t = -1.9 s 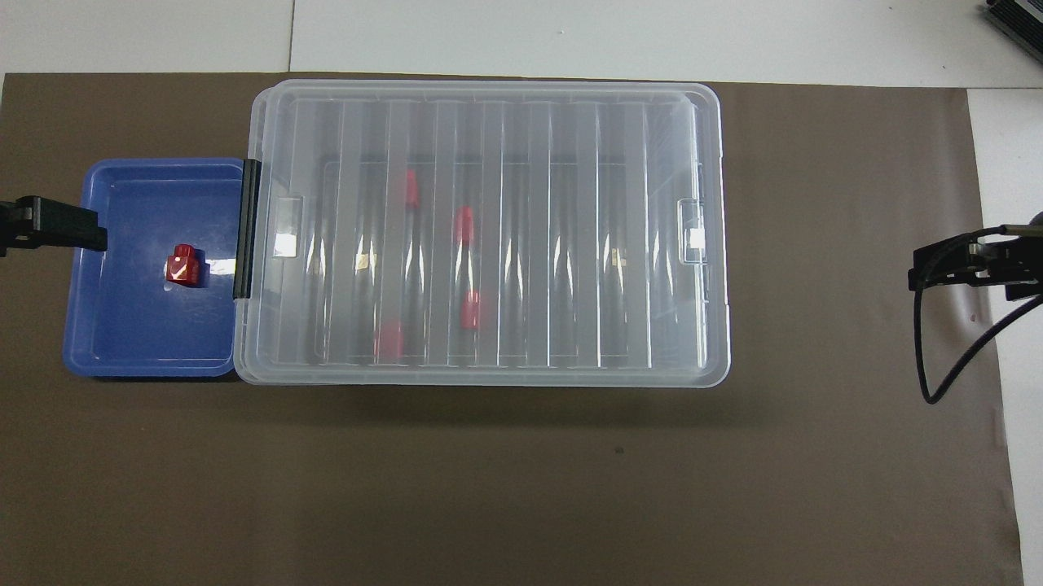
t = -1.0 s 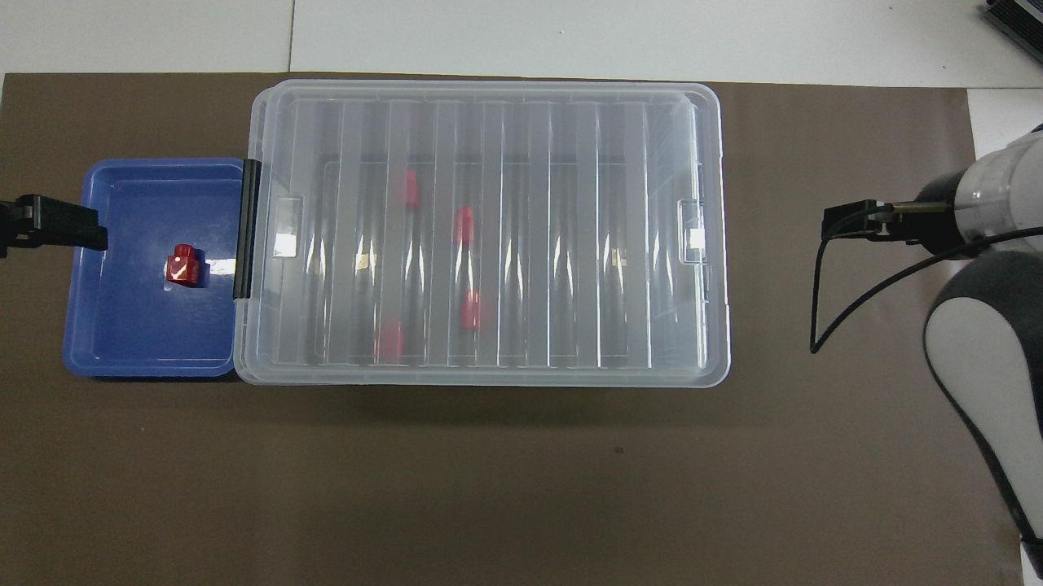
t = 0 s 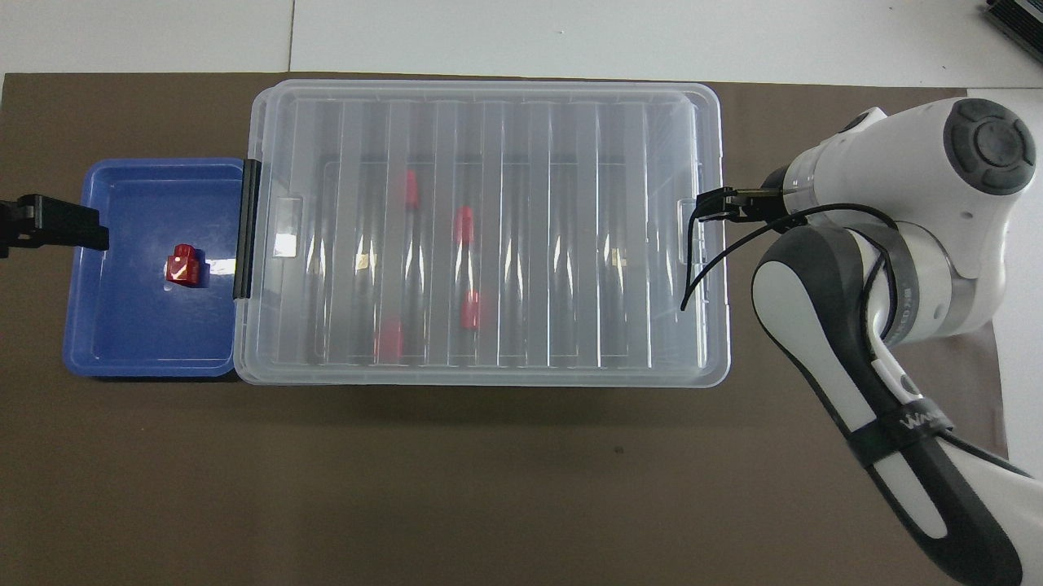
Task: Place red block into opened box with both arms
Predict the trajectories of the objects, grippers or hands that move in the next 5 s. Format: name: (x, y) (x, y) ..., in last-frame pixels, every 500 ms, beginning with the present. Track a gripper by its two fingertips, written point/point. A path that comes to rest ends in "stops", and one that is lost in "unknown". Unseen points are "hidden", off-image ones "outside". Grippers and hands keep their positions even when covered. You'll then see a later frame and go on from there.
clear plastic box lid: (489, 233) (506, 232) (537, 231) (576, 231) (615, 232) (639, 234) (652, 234) (658, 234) (666, 234) stops
robot's left gripper: (95, 233)/(2, 241) (96, 233)/(2, 241) (96, 233)/(2, 241) (96, 233)/(3, 241) (96, 233)/(3, 241) (96, 233)/(3, 240) (97, 232)/(4, 240) (101, 226)/(9, 234) (154, 219)/(76, 227) (191, 237)/(124, 239) (187, 242)/(125, 241)
robot's right gripper: (768, 219)/(705, 215) (785, 218)/(720, 214) (819, 220)/(752, 213) (854, 225)/(787, 215) (897, 226)/(829, 218) (919, 232)/(850, 222) (936, 236)/(866, 226) (943, 238)/(874, 228) (952, 239)/(880, 231) (964, 236)/(890, 229) (979, 228)/(900, 217)

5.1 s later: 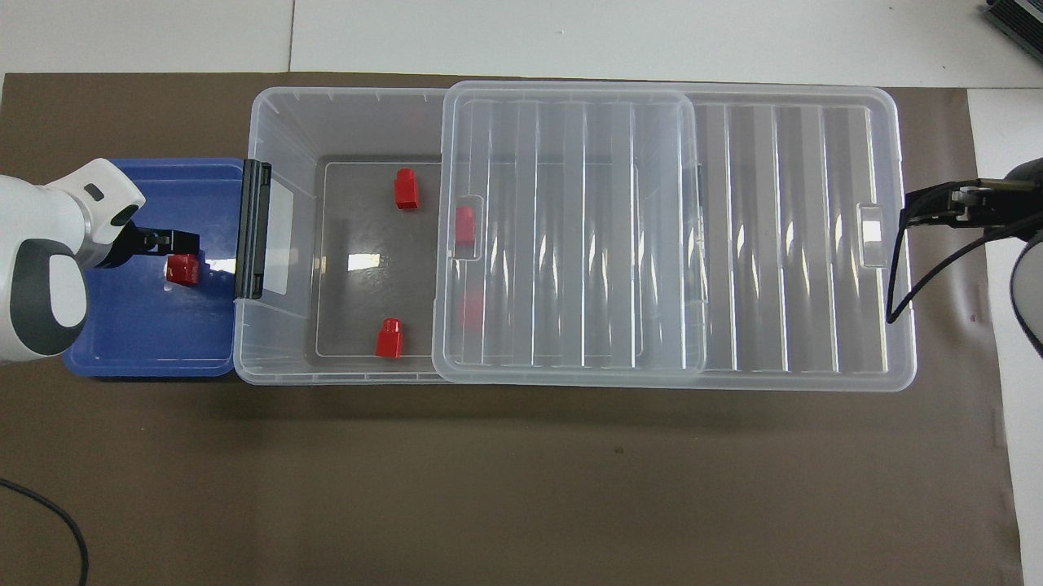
red block: (183, 265) (183, 265) (183, 265) (183, 265) (176, 262) (146, 239) (153, 211) (269, 196) (330, 215) (361, 235) (368, 241)
robot's left gripper: (191, 242)/(130, 242) (188, 251)/(129, 252) (198, 255)/(140, 255) (200, 258)/(146, 258) (189, 257)/(168, 257) (155, 230)/(132, 230) (163, 195)/(140, 202) (274, 176)/(252, 190) (336, 195)/(314, 205) (366, 221)/(345, 227) (379, 230)/(360, 235)
robot's right gripper: (985, 230)/(905, 219) (1039, 277)/(949, 263) (1013, 289)/(924, 270) (1009, 290)/(921, 270) stops

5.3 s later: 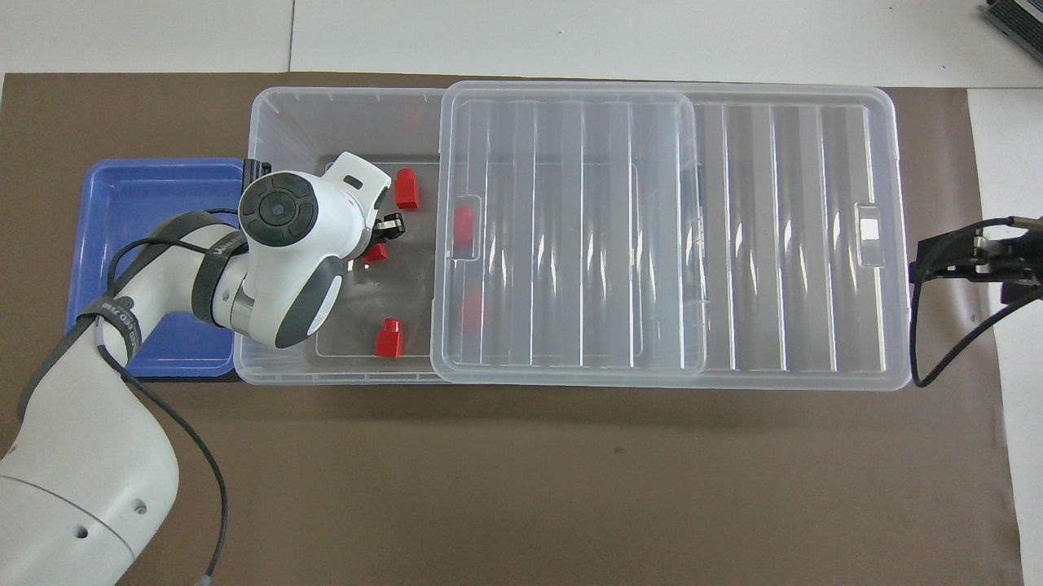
clear plastic box lid: (671, 234) (671, 234) (671, 234) (671, 234) (671, 234) (671, 234) (671, 234) (671, 234) (667, 234) (623, 233) (583, 233)
robot's left gripper: (380, 233)/(358, 239) (390, 226)/(337, 244) (361, 218)/(305, 245) (309, 211)/(243, 246) (158, 216)/(71, 244) (110, 227)/(18, 247) (129, 228)/(40, 245) (141, 229)/(53, 243) (134, 223)/(45, 236) (130, 222)/(41, 236) (124, 223)/(35, 236)
robot's right gripper: (1002, 293)/(915, 274) (1002, 293)/(915, 274) (1002, 293)/(915, 274) (989, 292)/(919, 277) (965, 283)/(941, 278) (972, 242)/(971, 241) (942, 196)/(941, 196) (910, 184)/(909, 184) (890, 181)/(890, 181) (851, 177)/(850, 177) (809, 179)/(809, 179)

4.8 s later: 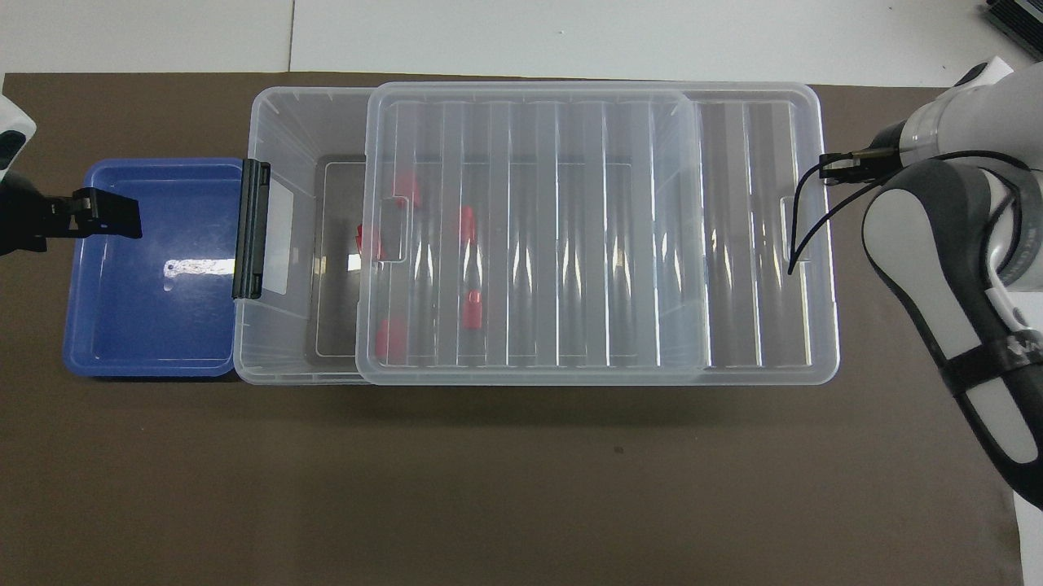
clear plastic box lid: (596, 233) (564, 233) (521, 233) (507, 233) (496, 233) stops
robot's right gripper: (828, 177)/(828, 177) (794, 180)/(793, 180) (742, 189)/(741, 189) (735, 190)/(735, 190) (726, 192)/(726, 192) (726, 193)/(725, 193) (722, 194)/(721, 194) (756, 199)/(743, 199) (906, 221)/(832, 216) (1006, 294)/(916, 278) (1009, 296)/(919, 282)

